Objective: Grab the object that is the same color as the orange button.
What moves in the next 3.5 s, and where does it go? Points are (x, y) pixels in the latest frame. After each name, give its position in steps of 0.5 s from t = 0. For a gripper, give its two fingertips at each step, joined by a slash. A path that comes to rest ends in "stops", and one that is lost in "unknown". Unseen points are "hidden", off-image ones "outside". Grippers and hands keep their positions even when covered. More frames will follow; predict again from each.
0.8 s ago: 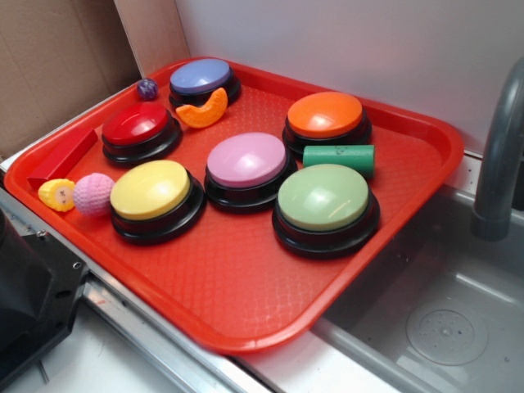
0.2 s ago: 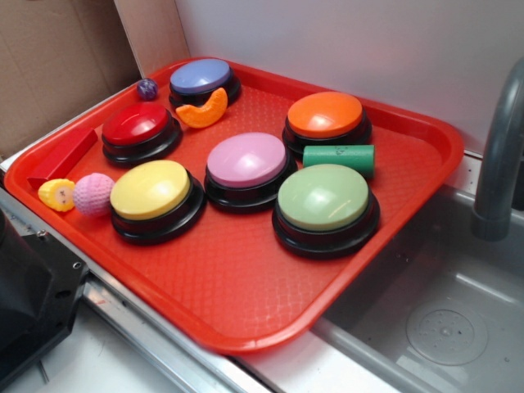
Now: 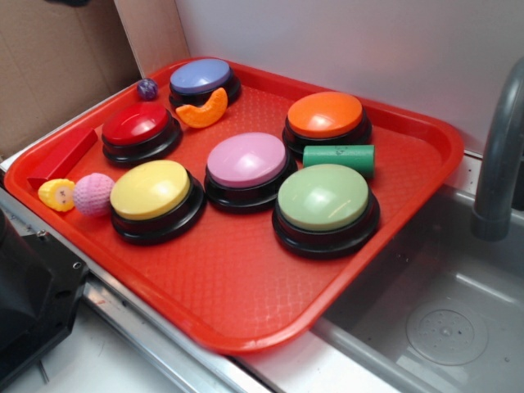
toy orange slice: (204, 111) (204, 111) (204, 111) (204, 111) (204, 111) (211, 111) (212, 110) (190, 74)
robot's right gripper: outside/(77, 5) (117, 35)/(159, 43) (153, 78)/(195, 91) (174, 100)/(213, 115) (189, 107)/(226, 125) (199, 120)/(230, 130) (203, 124)/(221, 128) (176, 77)/(196, 79)

